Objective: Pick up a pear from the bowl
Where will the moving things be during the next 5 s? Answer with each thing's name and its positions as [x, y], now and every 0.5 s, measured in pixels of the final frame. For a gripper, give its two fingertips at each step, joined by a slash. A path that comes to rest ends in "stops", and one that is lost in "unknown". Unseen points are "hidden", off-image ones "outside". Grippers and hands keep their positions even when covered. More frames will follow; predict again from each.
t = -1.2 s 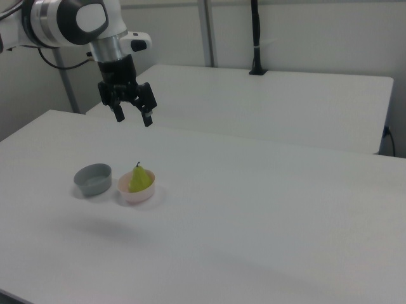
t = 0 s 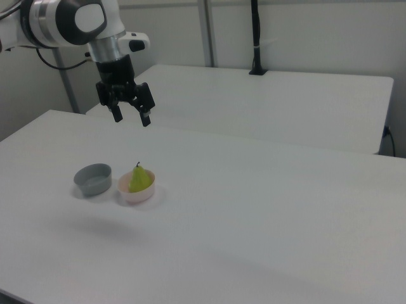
green pear: [140, 181] [140, 181] [140, 181] [140, 181] [139, 181] [139, 181] [137, 181] [137, 172] [137, 162] [145, 154] [184, 157]
gripper: [147, 125]/[121, 122] [137, 129]/[111, 126] [139, 148]/[114, 145] [142, 170]/[117, 168] [148, 179]/[123, 177] [148, 183]/[124, 183] [150, 185]/[127, 185] [149, 186]/[129, 186] [149, 174]/[128, 174] [152, 156]/[131, 157] [197, 161]/[174, 161]

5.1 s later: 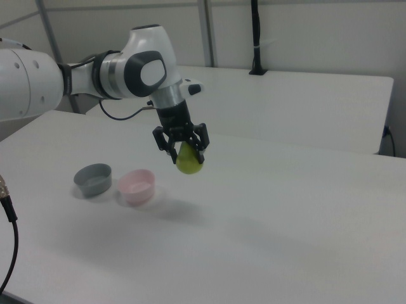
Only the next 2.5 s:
green pear: [189, 158] [200, 175] [212, 191] [216, 198] stops
gripper: [201, 162]/[178, 163] [223, 178]/[200, 178] [228, 199]/[205, 198] [228, 201]/[205, 200] [231, 191]/[203, 190] [206, 159]/[177, 159]

